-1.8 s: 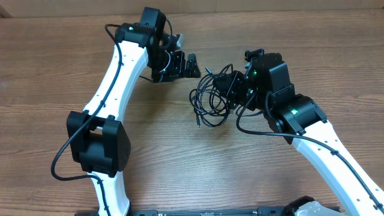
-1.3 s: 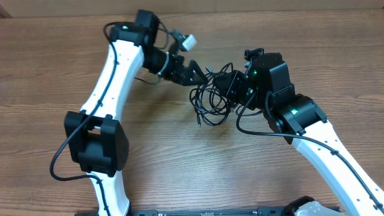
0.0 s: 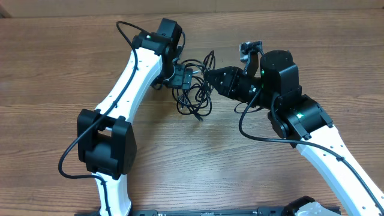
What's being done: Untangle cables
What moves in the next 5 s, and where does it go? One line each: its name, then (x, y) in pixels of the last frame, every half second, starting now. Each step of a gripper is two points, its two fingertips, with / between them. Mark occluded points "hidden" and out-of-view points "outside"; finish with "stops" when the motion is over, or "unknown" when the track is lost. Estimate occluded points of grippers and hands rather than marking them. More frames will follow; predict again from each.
tangled black cable bundle: (195, 89) (188, 88) (181, 92) (187, 93) (194, 95) (201, 97) (205, 110) (207, 123) stops
robot's left gripper: (156, 84)/(184, 87) (148, 86)/(176, 86) (156, 85)/(166, 86) (146, 85)/(175, 86) (153, 85)/(181, 85) (174, 88)/(198, 91) (184, 97)/(206, 106) (183, 92)/(204, 103) (148, 86)/(177, 86) (138, 84)/(167, 81) (138, 84)/(167, 81)
robot's right gripper: (206, 76)/(206, 76) (206, 76)/(206, 76) (211, 85)/(211, 85) (217, 87)/(226, 88) (216, 88)/(244, 93) (213, 88)/(240, 93) (213, 80)/(240, 86) (230, 83)/(255, 96) (223, 99)/(249, 109) (232, 104)/(259, 113) (227, 123)/(253, 128)

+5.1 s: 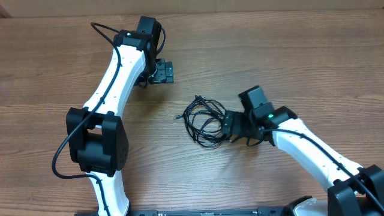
tangled black cable bundle: (207, 122) (207, 122) (207, 122) (206, 121) (206, 128) (200, 106) (202, 97) (203, 95) (205, 94) (204, 93) (199, 93)
robot's left gripper: (138, 84)/(167, 81) (138, 84)/(167, 81) (138, 84)/(167, 81) (138, 84)/(167, 81) (138, 84)/(167, 81) (138, 84)/(167, 81) (138, 84)/(167, 81) (147, 87)/(175, 85) (167, 98)/(186, 107) (178, 89)/(190, 108) (168, 85)/(185, 103)
robot's right gripper: (221, 126)/(248, 130) (210, 130)/(237, 130) (217, 130)/(239, 130) (224, 130)/(230, 130) (229, 134)/(230, 134) (225, 109)/(225, 109) (228, 102)/(228, 102) (228, 100)/(229, 100) (229, 93)/(231, 93) (225, 91)/(227, 91) (224, 86)/(226, 86)

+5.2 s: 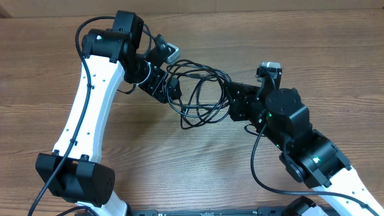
tangled black cable bundle: (198, 93) (196, 92) (172, 100) (166, 98) (174, 97) (182, 96) (193, 104) (200, 132) (202, 144) stops
robot's left gripper: (157, 83)/(180, 96) (143, 84)/(170, 93) (132, 83)/(162, 91) (132, 87)/(161, 96) (143, 86)/(169, 100) (146, 77)/(173, 88) (165, 86)/(193, 98) (157, 103)/(181, 122) (165, 83)/(189, 102) (139, 72)/(170, 78) (132, 71)/(163, 74)
robot's right gripper: (227, 85)/(229, 85) (230, 84)/(232, 84) (236, 80)/(239, 80) (227, 80)/(251, 83) (203, 96)/(227, 95) (189, 113)/(210, 105) (188, 109)/(211, 102) (219, 84)/(246, 85) (218, 101)/(245, 103) (204, 121)/(229, 119) (188, 142)/(214, 137)

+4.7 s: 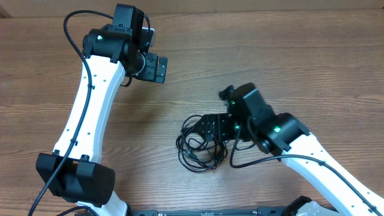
tangled black cable bundle: (202, 144) (202, 144) (202, 145) (201, 150) (205, 137) (214, 119) (214, 114) (212, 106) (213, 130) (213, 147) (214, 154)
robot's left gripper: (131, 71)/(162, 75) (132, 71)/(163, 74) (132, 71)/(164, 74) (132, 71)/(164, 74) (132, 71)/(164, 74) (132, 71)/(164, 74) (134, 65)/(165, 69) (177, 74)/(196, 86) (189, 76)/(199, 95) (168, 69)/(190, 81) (156, 66)/(183, 73)
robot's right gripper: (196, 129)/(222, 126) (185, 145)/(210, 141) (177, 147)/(196, 142) (186, 146)/(186, 146) (194, 127)/(194, 127) (213, 109)/(213, 109) (213, 106)/(213, 106) (216, 93)/(218, 93) (223, 90)/(226, 89) (216, 112)/(237, 114) (211, 145)/(230, 148)

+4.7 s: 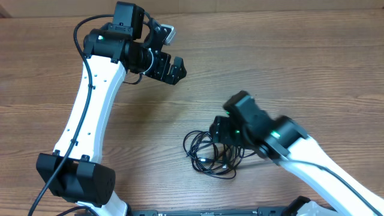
tangled black cable bundle: (214, 154) (214, 154) (214, 154) (214, 155) (207, 146) (208, 119) (212, 99) (217, 93) (221, 89) (222, 88) (213, 94)
robot's left gripper: (159, 67)/(185, 75) (156, 66)/(183, 73) (156, 66)/(183, 73) (156, 66)/(183, 73) (156, 66)/(183, 73) (156, 66)/(183, 73) (156, 66)/(183, 73) (156, 67)/(184, 72) (177, 71)/(196, 83) (174, 79)/(183, 99) (196, 71)/(199, 101)
robot's right gripper: (213, 130)/(234, 133) (207, 148)/(226, 151) (208, 151)/(224, 153) (214, 151)/(219, 152) (215, 146)/(215, 146) (212, 109)/(212, 109) (227, 97)/(227, 97) (228, 91)/(228, 91) (238, 86)/(238, 86) (237, 84)/(237, 84) (226, 91)/(226, 91)

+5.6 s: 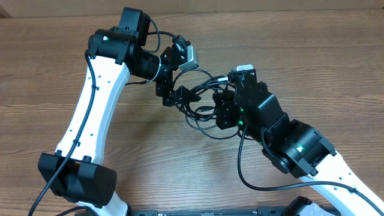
tangled black cable bundle: (206, 101) (206, 102) (205, 100) (198, 96) (190, 93) (198, 96) (202, 94) (187, 75) (172, 55) (169, 52) (175, 56)
robot's left gripper: (197, 69)/(200, 98) (194, 68)/(200, 95) (197, 80)/(197, 80) (188, 70)/(188, 70) (185, 78)/(185, 78) (201, 79)/(201, 80) (191, 71)/(191, 71) (162, 51)/(162, 51) (149, 41)/(149, 41) (146, 40)/(146, 40) (156, 42)/(156, 42)
robot's right gripper: (217, 97)/(217, 96) (216, 97)/(216, 97) (216, 96)/(216, 96) (200, 103)/(226, 97) (212, 101)/(242, 98) (223, 95)/(254, 95) (222, 96)/(252, 96) (188, 93)/(210, 94) (188, 86)/(207, 90) (203, 78)/(220, 85) (200, 78)/(212, 85)

